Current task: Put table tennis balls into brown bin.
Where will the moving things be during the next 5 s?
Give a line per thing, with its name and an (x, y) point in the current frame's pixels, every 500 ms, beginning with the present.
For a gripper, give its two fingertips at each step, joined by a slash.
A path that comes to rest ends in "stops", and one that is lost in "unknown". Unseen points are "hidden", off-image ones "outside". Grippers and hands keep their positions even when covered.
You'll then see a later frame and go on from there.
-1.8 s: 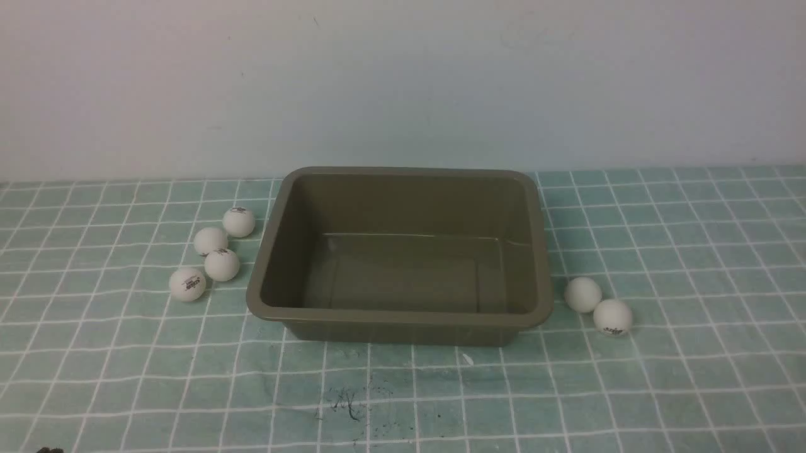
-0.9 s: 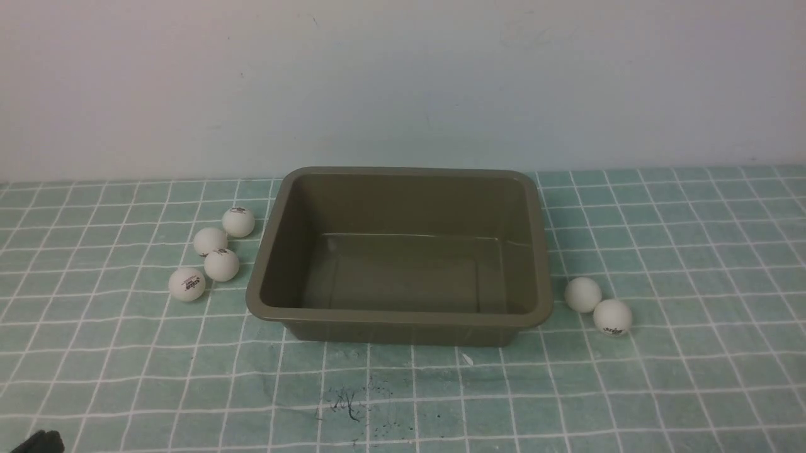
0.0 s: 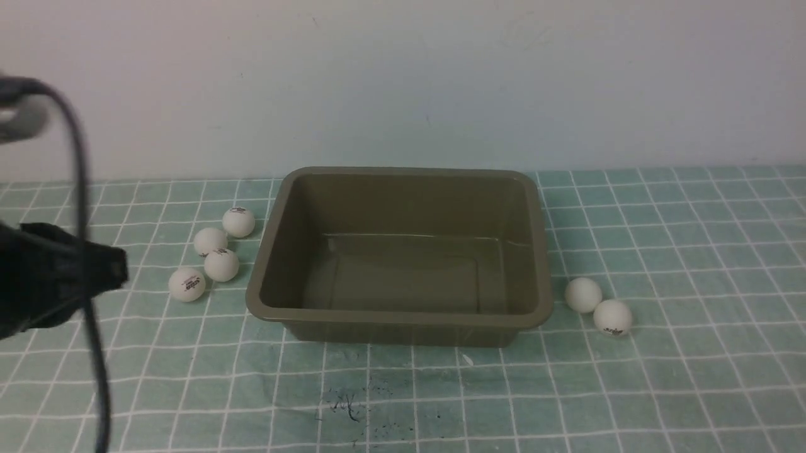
white table tennis ball: (188, 284) (188, 284) (188, 284) (178, 280) (167, 276) (294, 286) (377, 285) (431, 286) (471, 283) (488, 281) (486, 281)
white table tennis ball: (222, 264) (222, 264) (222, 264) (234, 256) (246, 248) (243, 251) (242, 252) (242, 252) hidden hidden hidden
white table tennis ball: (212, 243) (212, 243) (212, 243) (212, 243) (212, 243) (212, 243) (212, 243) (212, 243) (204, 186) (307, 201) (384, 271)
white table tennis ball: (583, 294) (583, 294) (583, 294) (583, 294) (583, 294) (583, 294) (583, 294) (583, 294) (583, 294) (583, 294) (598, 281)
white table tennis ball: (613, 317) (613, 317) (613, 317) (613, 317) (613, 317) (613, 317) (613, 314) (507, 214) (494, 241) (491, 255) (491, 255)
robot's left gripper: (106, 258)/(106, 258) (190, 297)/(190, 297) (152, 267)/(152, 267) (167, 270)/(205, 273) (166, 283)/(194, 285) (305, 231)/(336, 238) (162, 169)/(172, 169) (175, 221)/(201, 223) (187, 237)/(214, 238) (304, 176)/(330, 180) (284, 163)/(298, 167)
robot's right gripper: outside outside outside outside (771, 287)/(775, 287) (612, 311)/(662, 299) (614, 331)/(647, 324) (489, 185)/(526, 182) (611, 152)/(638, 143) (592, 265)/(625, 264) (582, 291)/(612, 291)

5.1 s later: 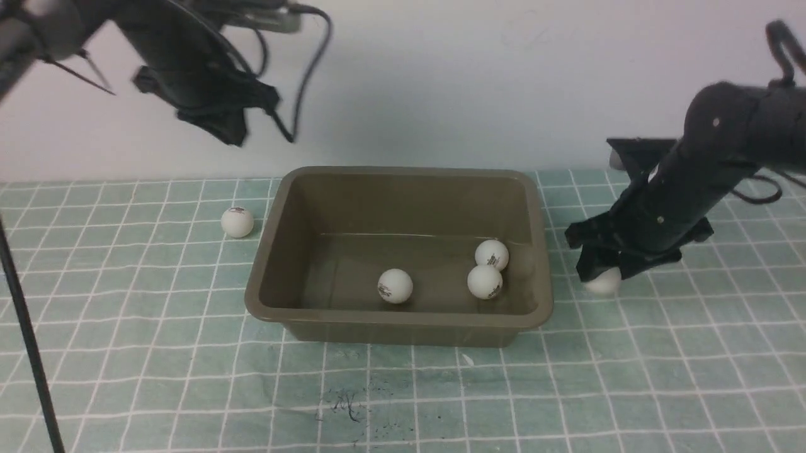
white table tennis ball: (485, 281) (491, 281) (488, 281) (479, 282) (469, 283) (465, 284) (487, 284) (508, 284) stops
white table tennis ball: hidden hidden hidden hidden hidden (217, 258) (215, 260) (213, 262) (247, 267) (322, 277) (398, 286)
white table tennis ball: (394, 286) (424, 285) (362, 291) (306, 298) (293, 302) (288, 303) (311, 297) (335, 291) (347, 285) (348, 280) (350, 275)
white table tennis ball: (238, 221) (238, 221) (236, 157) (266, 165) (318, 250) (361, 317) (367, 318) (373, 318) (382, 316) stops
white table tennis ball: (602, 278) (499, 309) (462, 322) (453, 322) (431, 322) (417, 322) (436, 323) (455, 323) (465, 324) (468, 324) (472, 325)
white table tennis ball: (491, 255) (491, 254) (491, 254) (486, 257) (479, 259) (476, 260) (494, 255) (513, 250) (520, 248) stops
white table tennis ball: hidden hidden hidden hidden hidden (563, 270) (505, 290) (446, 310) (428, 318) stops
brown plastic bin: (402, 255) (402, 255) (402, 255) (395, 255) (385, 255) (381, 256) (401, 258) (421, 261) (429, 262) stops
robot's left gripper: (239, 140)/(243, 141) (198, 194)/(230, 197) (202, 214)/(229, 218) (313, 152)/(340, 158) (265, 154)/(284, 157) (185, 188)/(185, 188) (272, 226)/(272, 226) (200, 174)/(200, 174) (196, 256)/(238, 259) (245, 179)/(274, 181) (371, 216)/(414, 233)
robot's right gripper: (586, 278)/(617, 276) (481, 202)/(518, 196) (624, 188)/(660, 180) (564, 288)/(599, 287) (520, 285)/(566, 283) (555, 234)/(586, 235) (466, 194)/(511, 185) (724, 134)/(746, 131) (746, 181)/(746, 181) outside outside

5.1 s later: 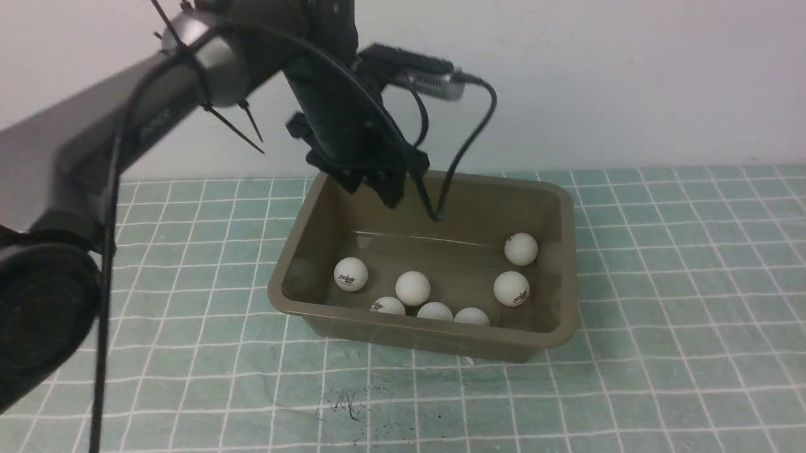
white table tennis ball: (413, 288) (436, 288) (445, 283) (446, 273) stops
white table tennis ball: (388, 313) (375, 312) stops
robot's left gripper: (365, 191)/(401, 204) (213, 127)/(213, 127) outside outside outside outside stops

